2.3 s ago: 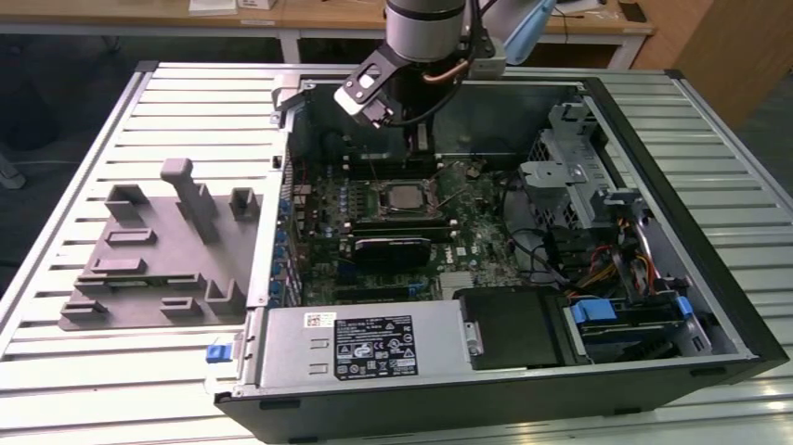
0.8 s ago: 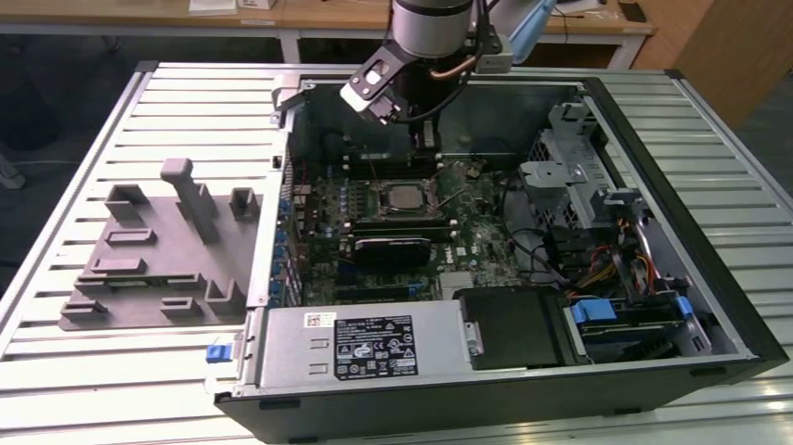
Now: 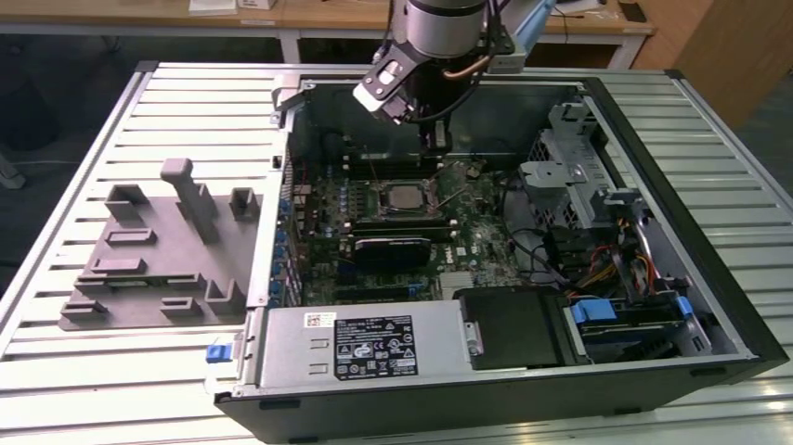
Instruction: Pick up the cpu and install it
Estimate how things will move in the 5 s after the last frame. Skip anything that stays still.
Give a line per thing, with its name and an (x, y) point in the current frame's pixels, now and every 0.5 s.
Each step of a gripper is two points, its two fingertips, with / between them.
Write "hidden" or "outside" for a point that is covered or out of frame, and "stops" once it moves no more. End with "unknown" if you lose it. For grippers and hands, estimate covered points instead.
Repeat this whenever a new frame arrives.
gripper: (429, 169)/(429, 169) (438, 169)/(438, 169) (451, 169)/(451, 169) (464, 169)/(464, 168) (475, 169)/(475, 168) (479, 170)/(479, 169) (478, 174)/(478, 173) (477, 178)/(477, 178) stops

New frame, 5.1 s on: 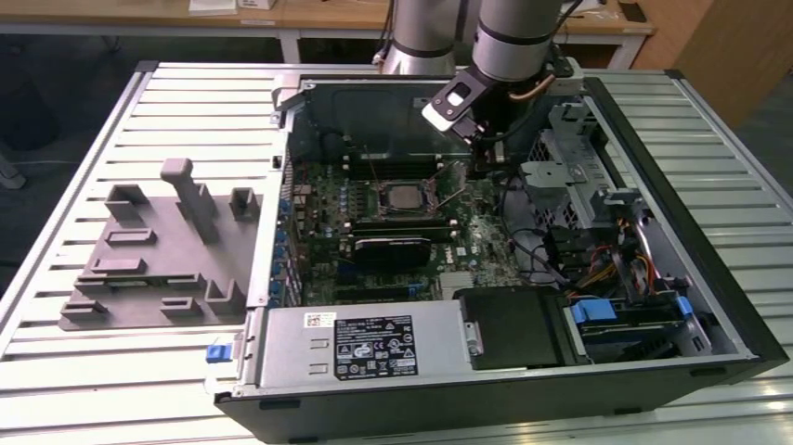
metal CPU socket load plate: (447, 184) (445, 183) (442, 182) (440, 181) (435, 180) (425, 182) (408, 197) stops
gripper: (474, 181)/(474, 181) (468, 181)/(468, 181) (460, 181)/(460, 181) (452, 182)/(452, 181) (445, 182)/(445, 181) (436, 182)/(436, 182) (427, 182)/(427, 182) (420, 184)/(420, 183) (417, 188)/(417, 187) stops

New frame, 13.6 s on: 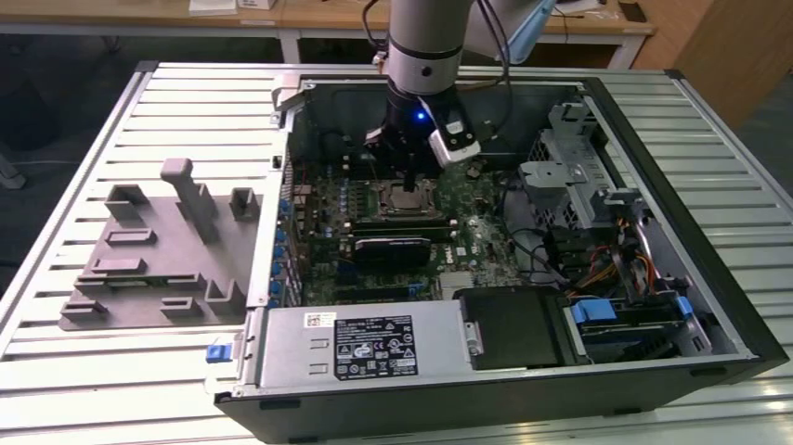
gripper: (408, 191)/(408, 191) (408, 191)/(408, 191) (408, 191)/(407, 191) (407, 191)/(407, 191) (408, 188)/(407, 188) (408, 188)/(407, 188) (408, 188)/(407, 188) (406, 188)/(406, 188) (401, 188)/(401, 188) (392, 188)/(392, 188) (384, 188)/(384, 188)

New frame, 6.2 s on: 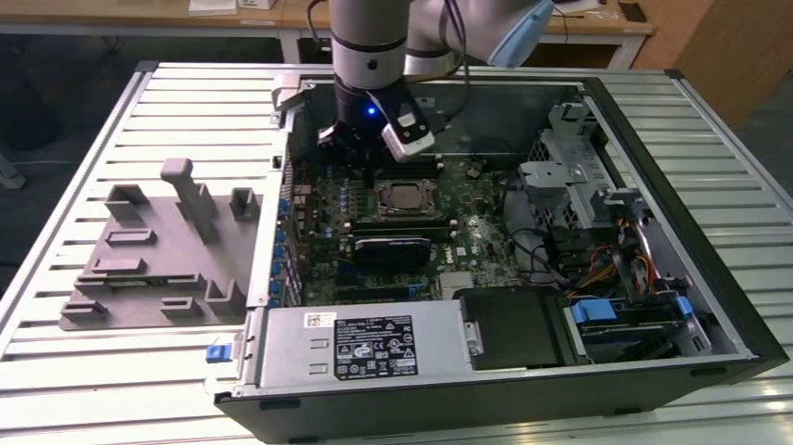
gripper: (368, 188)/(367, 188) (364, 184)/(364, 184) (363, 180)/(363, 180) (363, 178)/(363, 178) (363, 178)/(363, 178) (363, 176)/(363, 176) (362, 171)/(362, 171) (362, 169)/(362, 169) (362, 166)/(362, 166) (368, 166)/(368, 166) (378, 166)/(378, 166)

